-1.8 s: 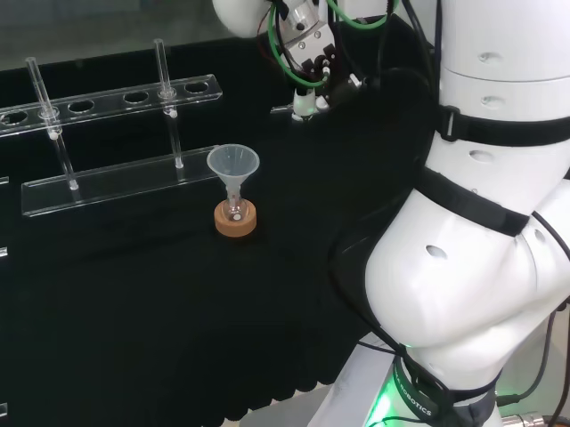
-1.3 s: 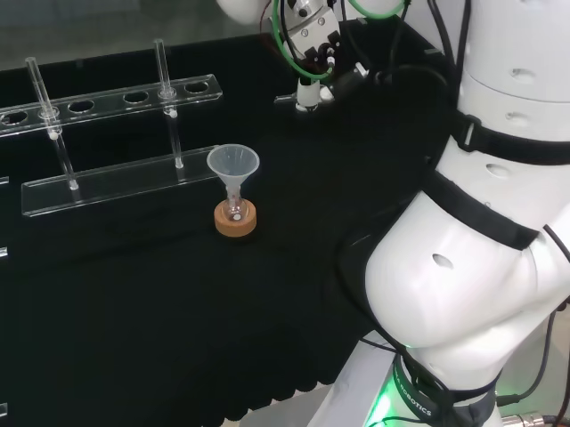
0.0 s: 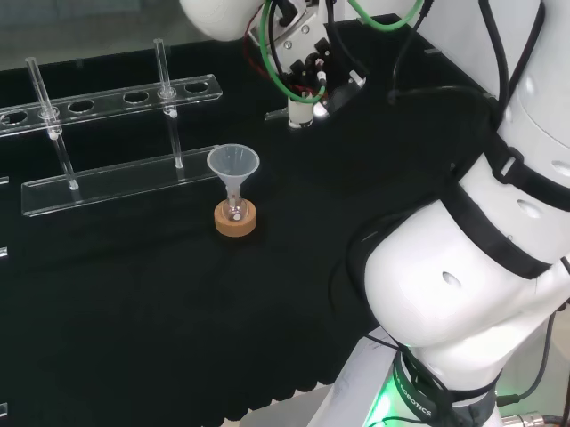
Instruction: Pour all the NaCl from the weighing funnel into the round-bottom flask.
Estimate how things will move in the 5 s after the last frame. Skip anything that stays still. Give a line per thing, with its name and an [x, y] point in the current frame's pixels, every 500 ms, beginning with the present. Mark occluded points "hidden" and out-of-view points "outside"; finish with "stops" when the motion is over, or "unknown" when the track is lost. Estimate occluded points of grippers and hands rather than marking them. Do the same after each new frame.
glass weighing funnel: [294, 110] [283, 121] [274, 128] [263, 119] [248, 100] [274, 123] [271, 126] [260, 136] hidden hidden hidden
robot's hand: [304, 108] [295, 120] [284, 127] [273, 122] [261, 95] [285, 116] [291, 121] [273, 127] [274, 129] [278, 126] [274, 124]

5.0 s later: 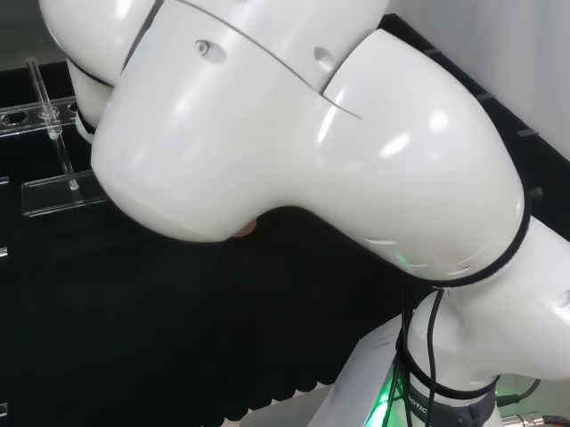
robot's hand: [274, 124] [272, 123] [270, 121] [270, 122] [267, 123] [265, 121] [264, 118] [263, 117] stops

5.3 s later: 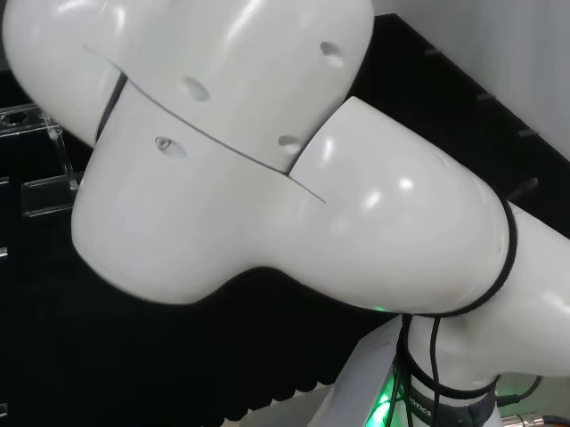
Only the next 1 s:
robot's hand: [260, 111] [256, 98] [263, 67]

